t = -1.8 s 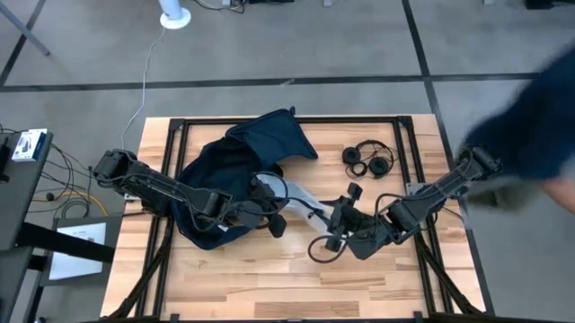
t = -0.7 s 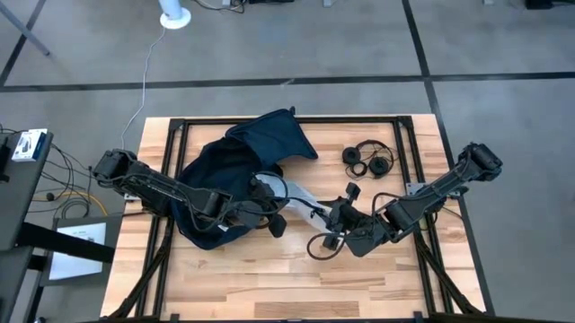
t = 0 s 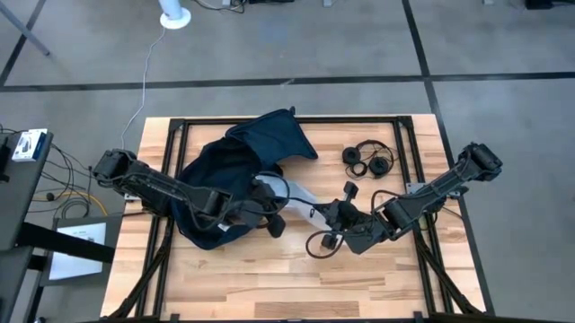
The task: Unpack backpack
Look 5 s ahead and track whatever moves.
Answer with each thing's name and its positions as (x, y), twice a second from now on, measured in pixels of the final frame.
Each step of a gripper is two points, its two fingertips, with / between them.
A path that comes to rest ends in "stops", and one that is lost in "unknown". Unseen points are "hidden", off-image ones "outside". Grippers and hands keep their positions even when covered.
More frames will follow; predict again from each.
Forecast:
translucent mesh zipper pouch: (296, 205) (296, 203) (296, 203) (294, 203) (293, 203) (293, 203) (293, 203) (295, 202) (303, 207) (319, 220) (328, 228)
robot's left gripper: (288, 199)/(289, 201) (285, 192)/(288, 206) (303, 223)/(303, 236) (307, 210)/(309, 223) (301, 211)/(304, 223) (308, 208)/(310, 221) (310, 215)/(311, 219) (302, 219)/(302, 219) (289, 211)/(289, 211) (281, 214)/(281, 214) (272, 214)/(272, 214)
robot's right gripper: (314, 205)/(314, 205) (311, 204)/(311, 204) (308, 199)/(308, 199) (307, 206)/(307, 206) (308, 206)/(308, 206) (307, 206)/(307, 206) (307, 205)/(307, 205) (308, 205)/(308, 205) (306, 211)/(306, 211) (313, 207)/(313, 207) (334, 208)/(334, 208)

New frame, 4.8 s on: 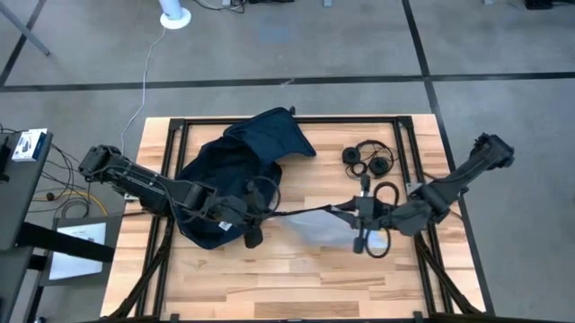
translucent mesh zipper pouch: (329, 228) (327, 228) (325, 229) (323, 227) (321, 226) (320, 226) (321, 227) (320, 226) (319, 222) (323, 215) (330, 211)
robot's left gripper: (276, 214)/(276, 214) (265, 217)/(265, 217) (260, 216)/(260, 216) (262, 209)/(262, 211) (257, 203)/(261, 214) (261, 198)/(266, 209) (296, 219)/(297, 232) (299, 230)/(299, 243) (292, 228)/(292, 241) (290, 212)/(293, 222) (292, 213)/(292, 213)
robot's right gripper: (327, 208)/(327, 208) (338, 209)/(338, 209) (344, 219)/(344, 219) (347, 220)/(347, 220) (347, 220)/(347, 220) (349, 222)/(349, 222) (347, 220)/(347, 220) (342, 217)/(342, 217) (341, 217)/(341, 217) (340, 224)/(340, 224) (344, 227)/(344, 226)

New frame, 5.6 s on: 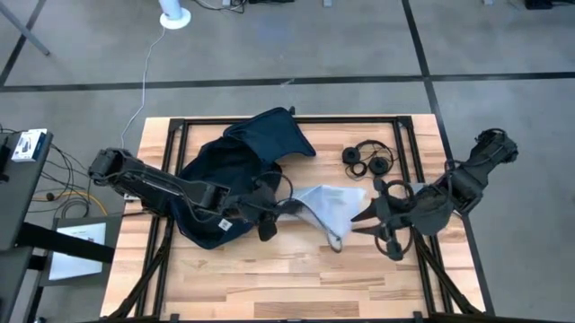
translucent mesh zipper pouch: (322, 212) (318, 218) (316, 219) stops
white calculator: hidden (308, 221) (313, 226) (316, 231) (316, 232) (316, 232) (316, 232) (316, 232) (315, 232) stops
robot's right gripper: (352, 229)/(351, 221) (330, 226)/(330, 218) (330, 225)/(330, 217) (328, 229)/(330, 214) (317, 239)/(319, 221) (308, 239)/(311, 222) (323, 229)/(325, 216) (321, 230)/(324, 218) (321, 219)/(324, 208) (323, 219)/(323, 219) (321, 222)/(321, 222)

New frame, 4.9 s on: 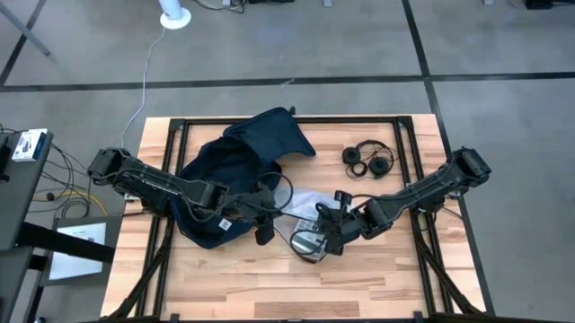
translucent mesh zipper pouch: (312, 219) (312, 219) (311, 217) (311, 214) (313, 210) (318, 203) (326, 201) (334, 199) (334, 205) (334, 210) (336, 211)
white calculator: (312, 235) (312, 235) (312, 232) (311, 228) (311, 223) (323, 213) (329, 210) (336, 207) (334, 211) (331, 216) (331, 218)
slim dark plastic packet: (328, 235) (328, 235) (328, 234) (327, 233) (326, 226) (336, 214) (343, 215) (351, 217) (349, 222) (345, 228) (345, 229)
robot's left gripper: (283, 213)/(283, 213) (282, 211)/(283, 216) (272, 205)/(276, 214) (265, 192)/(268, 200) (282, 231)/(282, 240) (280, 232)/(280, 240) (265, 200)/(268, 208) (262, 199)/(266, 207) (264, 201)/(268, 208) (266, 203)/(270, 211) (268, 204)/(271, 212)
robot's right gripper: (321, 222)/(322, 222) (321, 222)/(321, 222) (322, 222)/(322, 222) (324, 220)/(324, 220) (322, 202)/(322, 202) (333, 192)/(333, 192) (344, 176)/(344, 176) (350, 183)/(350, 183) (357, 194)/(357, 194) (357, 210)/(360, 205) (375, 234)/(381, 226)

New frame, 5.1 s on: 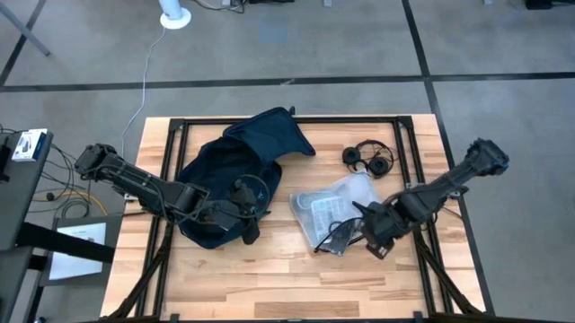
translucent mesh zipper pouch: (336, 212) (337, 212) (337, 212) (336, 212) (333, 216) (329, 222) stops
white calculator: (331, 219) (331, 219) (331, 219) (330, 219) (323, 221) (316, 225) stops
slim dark plastic packet: (345, 230) (345, 230) (344, 230) (342, 230) (328, 241) (333, 268) (361, 281) (374, 264) (387, 248) (396, 238) (397, 239)
robot's left gripper: (268, 204)/(271, 212) (268, 207)/(271, 215) (266, 207)/(268, 215) (264, 208)/(266, 217) (264, 208)/(266, 217) (264, 208)/(266, 217) (264, 208)/(266, 217) (266, 209)/(268, 218) (263, 221)/(264, 230) stops
robot's right gripper: (382, 243)/(388, 235) (357, 256)/(364, 252) (345, 239)/(354, 237) (336, 234)/(347, 229) (322, 239)/(322, 239) (335, 278)/(335, 278) (394, 293)/(394, 293) (401, 268)/(401, 268) (402, 247)/(402, 247) (401, 243)/(404, 242) (396, 254)/(404, 250)

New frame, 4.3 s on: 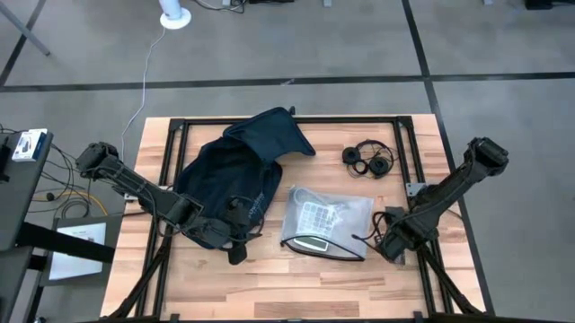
robot's left gripper: (261, 225)/(262, 234) (260, 225)/(261, 233) (262, 217)/(264, 225) (262, 214)/(266, 220) (261, 216)/(263, 225) (247, 216)/(248, 224) (250, 214)/(251, 223) (256, 208)/(258, 216) stops
robot's right gripper: (403, 243)/(403, 243) (396, 248)/(404, 245) (375, 258)/(379, 252) (344, 289)/(343, 280) (322, 290)/(325, 284) (322, 262)/(327, 262) (332, 251)/(336, 251) (332, 244)/(341, 243) (331, 247)/(342, 247) (325, 239)/(335, 240) (325, 233)/(334, 234)

